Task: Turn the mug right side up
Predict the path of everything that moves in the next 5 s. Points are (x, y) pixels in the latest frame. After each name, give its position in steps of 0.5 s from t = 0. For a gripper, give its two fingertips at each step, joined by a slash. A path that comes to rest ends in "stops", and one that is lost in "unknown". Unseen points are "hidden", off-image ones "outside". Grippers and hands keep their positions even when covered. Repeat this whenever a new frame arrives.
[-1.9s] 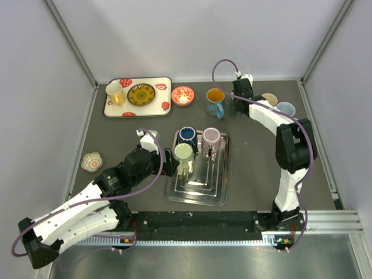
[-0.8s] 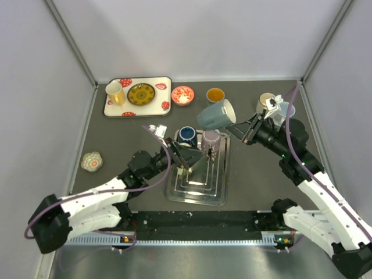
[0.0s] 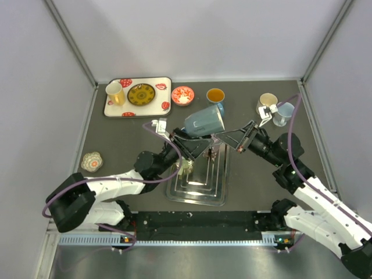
grey-blue mug: (205, 121) (205, 120) (207, 119) (204, 128) (200, 138) (193, 162) (201, 164) (207, 167) (209, 165) stops
robot's left gripper: (210, 135)/(212, 139) (212, 134)/(212, 134) (214, 134)/(214, 135) (207, 142)/(208, 143) (199, 148)/(201, 149) (185, 172)/(187, 174) (195, 174)/(197, 176) (199, 174)/(201, 176) (202, 171)/(204, 172) (186, 165)/(204, 174) (178, 161)/(196, 169)
robot's right gripper: (216, 134)/(216, 134) (215, 134)/(215, 134) (217, 134)/(218, 134) (213, 143)/(216, 141) (220, 147)/(226, 144) (240, 147)/(251, 146) (242, 151)/(253, 150) (243, 152)/(254, 152) (243, 153)/(254, 152) (251, 144)/(267, 147) (269, 125)/(282, 129)

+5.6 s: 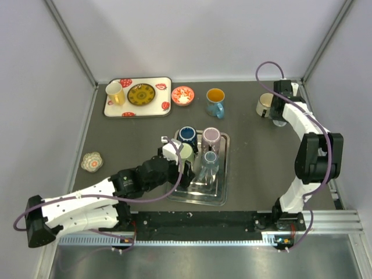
pale blue footed mug: (284, 113) (284, 113) (284, 113) (280, 115) (262, 119) (244, 123) (230, 127) (227, 128) (230, 127) (234, 124) (236, 121)
robot's left gripper: (178, 165)/(195, 174) (179, 165)/(196, 174) (182, 166)/(199, 175) (183, 167)/(199, 176) (180, 162)/(197, 169) (193, 162)/(204, 166) (225, 158)/(230, 162) (233, 147)/(237, 151) (231, 142)/(233, 144) (237, 138)/(238, 139) (240, 136)/(240, 137)
robot's right gripper: (277, 119)/(288, 121) (280, 121)/(288, 122) (283, 119)/(283, 120) (283, 123)/(284, 123) (282, 129)/(283, 129) (256, 135)/(256, 136) (243, 132)/(244, 132) (242, 134)/(242, 134) (242, 137)/(242, 137) stops

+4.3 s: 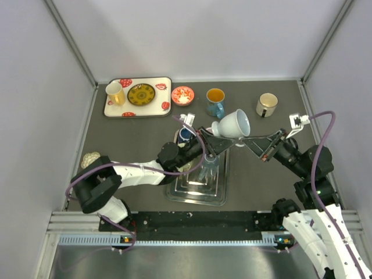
pale blue footed mug: (233, 125) (237, 121) (235, 121) (228, 127) (207, 137) (180, 161) (179, 177) (179, 184) stops
robot's left gripper: (234, 138)/(236, 140) (240, 136)/(240, 136) (239, 136)/(239, 136) (232, 142)/(232, 142) (210, 148)/(211, 150) (170, 174)/(172, 174) (171, 187)/(172, 187) (169, 197)/(170, 197) (171, 193)/(173, 193) (159, 191)/(174, 195) (154, 172)/(171, 175)
robot's right gripper: (242, 138)/(242, 138) (242, 137)/(242, 137) (240, 138)/(240, 137) (235, 146)/(236, 145) (235, 150)/(238, 148) (243, 147)/(247, 146) (244, 149)/(248, 149) (243, 151)/(247, 151) (243, 152)/(247, 152) (241, 151)/(250, 151) (252, 114)/(266, 117)

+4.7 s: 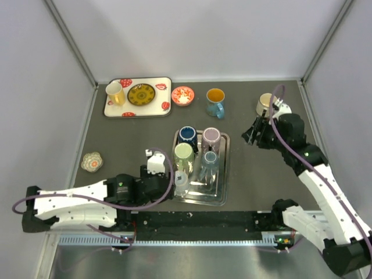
cream mug with black handle: (267, 105) (267, 105) (267, 105) (267, 105) (267, 106) (261, 110) (248, 114) (237, 118) (231, 120) (226, 121) (225, 121)
robot's left gripper: (157, 183)/(174, 186) (155, 165)/(173, 170) (158, 163)/(177, 169) (165, 162)/(183, 169) (166, 162)/(184, 169) (168, 159)/(186, 165) (183, 154)/(200, 159) (216, 149)/(226, 153) (227, 142)/(231, 145) (233, 144)/(235, 147) (228, 147)/(229, 152)
robot's right gripper: (243, 136)/(255, 137) (256, 109)/(269, 112) (256, 109)/(268, 111) (263, 110)/(270, 111) (266, 111)/(267, 111) (268, 118)/(270, 118) (255, 126)/(257, 127) (243, 131)/(243, 131) (236, 132)/(237, 132) stops

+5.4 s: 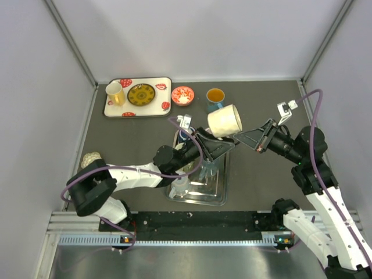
cream mug with black handle: (224, 121) (226, 120) (229, 119) (229, 119) (221, 132) (213, 177) (203, 188) (203, 190) (202, 185) (202, 183) (201, 181)
robot's left gripper: (233, 139)/(234, 143) (232, 136)/(232, 137) (232, 134)/(232, 135) (233, 135)/(233, 135) (219, 142)/(220, 143) (201, 192)/(202, 194) (194, 197)/(195, 199) (195, 199)/(196, 200) (195, 194)/(197, 195) (194, 191)/(195, 192) (186, 188)/(192, 191)
robot's right gripper: (234, 135)/(235, 135) (234, 136)/(234, 136) (234, 136)/(234, 135) (234, 137)/(234, 137) (231, 144)/(234, 142) (247, 141)/(255, 141) (250, 146)/(258, 146) (248, 149)/(256, 150) stops

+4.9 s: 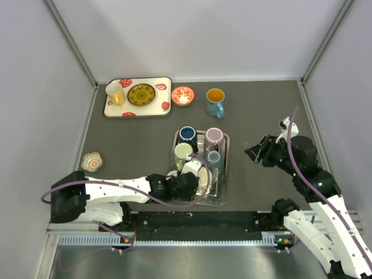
blue mug with orange interior: (216, 103) (216, 103) (216, 103) (216, 103) (216, 103) (216, 103) (215, 102) (216, 101) (218, 100) (225, 93) (234, 90)
robot's left gripper: (188, 189)/(193, 191) (186, 187)/(192, 191) (174, 158)/(191, 168) (144, 141)/(164, 141) (149, 148)/(167, 147) (152, 150)/(170, 150) (154, 152)/(171, 152) (154, 153)/(171, 153) (154, 154)/(171, 154) (156, 153)/(173, 153) (175, 139)/(189, 139)
robot's right gripper: (246, 150)/(254, 151) (245, 150)/(253, 151) (241, 136)/(250, 137) (221, 100)/(239, 101) (218, 104)/(235, 101) (212, 105)/(225, 101) (214, 108)/(223, 105) (217, 109)/(226, 106) (221, 107)/(223, 107) (227, 106)/(230, 106) (238, 99)/(241, 100)

